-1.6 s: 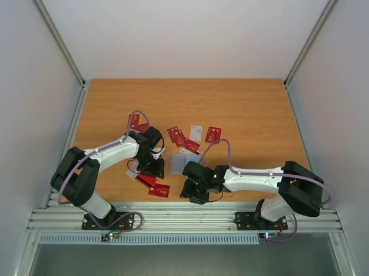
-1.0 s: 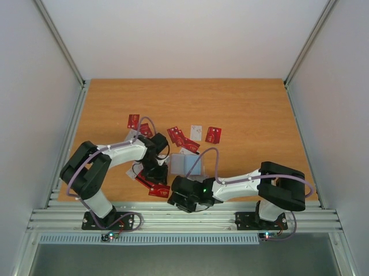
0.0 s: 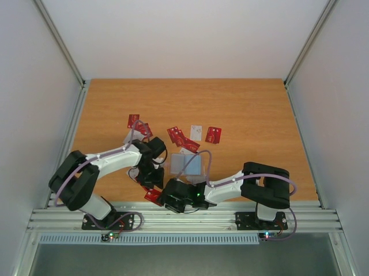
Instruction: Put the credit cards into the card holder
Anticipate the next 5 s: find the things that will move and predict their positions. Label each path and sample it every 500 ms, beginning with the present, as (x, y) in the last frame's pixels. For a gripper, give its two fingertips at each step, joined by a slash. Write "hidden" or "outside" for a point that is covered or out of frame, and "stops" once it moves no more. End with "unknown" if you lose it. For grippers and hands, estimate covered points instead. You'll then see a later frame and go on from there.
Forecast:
red VIP credit card: (154, 197) (153, 196) (153, 196) (153, 195) (153, 193) (156, 190) (166, 181) (178, 168) (186, 165) stops
robot's left gripper: (155, 188)/(163, 189) (147, 187)/(155, 187) (146, 194)/(153, 194) (148, 193)/(154, 193) (150, 192)/(155, 192) (150, 190)/(156, 189) (151, 175)/(160, 175) (152, 148)/(167, 152) (163, 133)/(172, 146) (172, 148)/(171, 161) (178, 157)/(176, 168)
robot's right gripper: (156, 203)/(166, 204) (153, 203)/(161, 204) (152, 203)/(159, 203) (153, 200)/(158, 200) (156, 197)/(159, 197) (156, 193)/(156, 193) (163, 187)/(163, 187) (180, 170)/(180, 170) (193, 170)/(193, 170) (198, 171)/(198, 171) (193, 168)/(193, 168)

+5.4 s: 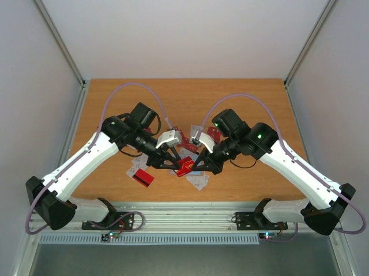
red VIP credit card: (185, 166) (183, 167) (184, 161) (179, 150) (178, 152) (180, 159) (181, 162) (183, 162) (185, 163) stops
robot's left gripper: (181, 161)/(180, 169) (181, 167)/(181, 167) (182, 160)/(182, 160) (177, 145)/(177, 145) (177, 150)/(177, 150) (179, 161)/(179, 161) (181, 160)/(181, 160) (182, 161)/(182, 161) (183, 162)/(183, 162) stops
robot's right gripper: (192, 169)/(192, 169) (192, 171)/(192, 168) (199, 160)/(204, 148) (215, 136)/(228, 129) (211, 143)/(223, 142) (204, 147)/(213, 149) (200, 148)/(206, 150) (199, 150)/(204, 152) (201, 160)/(204, 161) (201, 165)/(202, 166) (201, 167)/(201, 167)

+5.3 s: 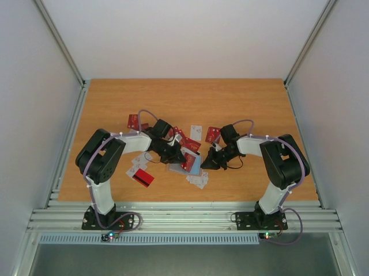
red VIP credit card: (188, 162) (186, 164) (185, 166) (183, 167) (183, 168) (183, 169) (184, 170) (184, 170) stops
clear and blue card holder: (184, 163) (183, 165) (182, 167) (181, 168) stops
robot's left gripper: (186, 162)/(186, 162) (184, 167)/(186, 167) (180, 168)/(186, 168) (178, 170)/(185, 170) (176, 171)/(184, 171) (178, 173)/(185, 174) (179, 174)/(186, 175) (178, 172)/(185, 173) (179, 172)/(179, 172) stops
robot's right gripper: (201, 167)/(201, 167) (199, 166)/(199, 166) (198, 166)/(198, 166) (196, 169)/(196, 169) (194, 170)/(195, 171) (193, 172)/(194, 172) (193, 172)/(194, 172) (195, 168)/(196, 168) (191, 166)/(195, 166) (190, 167)/(193, 167) (188, 166)/(192, 167)

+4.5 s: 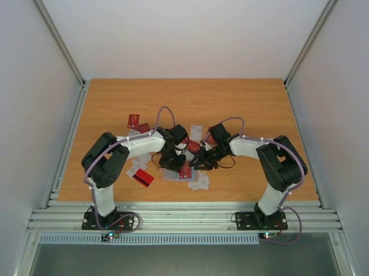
red VIP credit card: (186, 170) (187, 170) (187, 169) hidden hidden (174, 169) stops
robot's left gripper: (180, 172)/(180, 172) (181, 172)/(181, 172) (182, 171)/(182, 171) (173, 163)/(173, 163) (152, 168)/(156, 168) (131, 169)/(153, 168) (130, 168)/(150, 164) (131, 151)/(150, 148) (166, 131)/(180, 129) (195, 131)/(205, 128) (204, 132)/(212, 129)
robot's right gripper: (190, 167)/(193, 167) (188, 166)/(192, 167) (187, 164)/(190, 165) (181, 164)/(184, 165) (164, 157)/(167, 157) (171, 141)/(176, 139) (208, 156)/(216, 155) (211, 155)/(220, 155) (218, 138)/(226, 141) (215, 131)/(219, 133) (215, 132)/(218, 134)

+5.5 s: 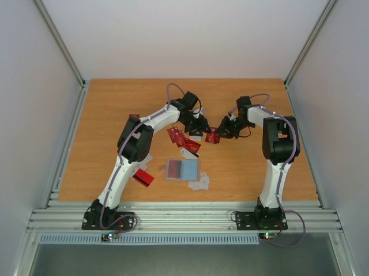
red VIP credit card: (211, 135) (210, 135) (210, 135) (210, 135) (210, 134) (206, 133) (187, 141) (173, 161) (173, 168) stops
robot's left gripper: (204, 135)/(212, 133) (206, 136)/(213, 133) (208, 136)/(215, 133) (208, 136)/(212, 134) (210, 134)/(210, 134) (205, 132)/(205, 132) (187, 135)/(187, 135) (171, 162)/(171, 162) (173, 167)/(173, 167) stops
robot's right gripper: (215, 133)/(217, 134) (214, 133)/(216, 134) (213, 134)/(215, 135) (213, 134)/(215, 135) (213, 134)/(215, 135) (215, 134)/(218, 135) (216, 134)/(220, 136) (208, 150)/(214, 152) (198, 159)/(208, 161) (195, 163)/(205, 164) (192, 162)/(201, 163)

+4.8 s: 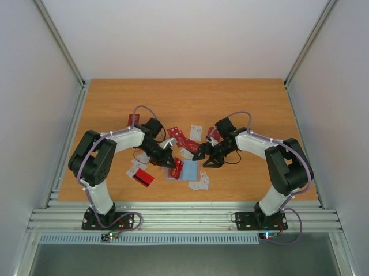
red VIP credit card: (175, 168) (175, 168) (177, 171) (176, 169) (178, 169) (180, 168) (182, 168) (185, 168) (186, 168) stops
robot's left gripper: (176, 167)/(176, 167) (175, 168)/(175, 168) (177, 170)/(177, 170) (176, 168)/(176, 168) (178, 168)/(178, 168) (180, 167)/(180, 167) (182, 166)/(182, 166) (184, 167)/(184, 167) (185, 167)/(185, 167) stops
robot's right gripper: (193, 162)/(202, 163) (191, 162)/(200, 163) (191, 163)/(199, 164) (192, 164)/(198, 165) (192, 165)/(197, 166) (192, 165)/(197, 166) (192, 164)/(197, 165) (192, 165)/(196, 165) (192, 165)/(197, 166) (198, 164)/(201, 164) (201, 173)/(202, 173)

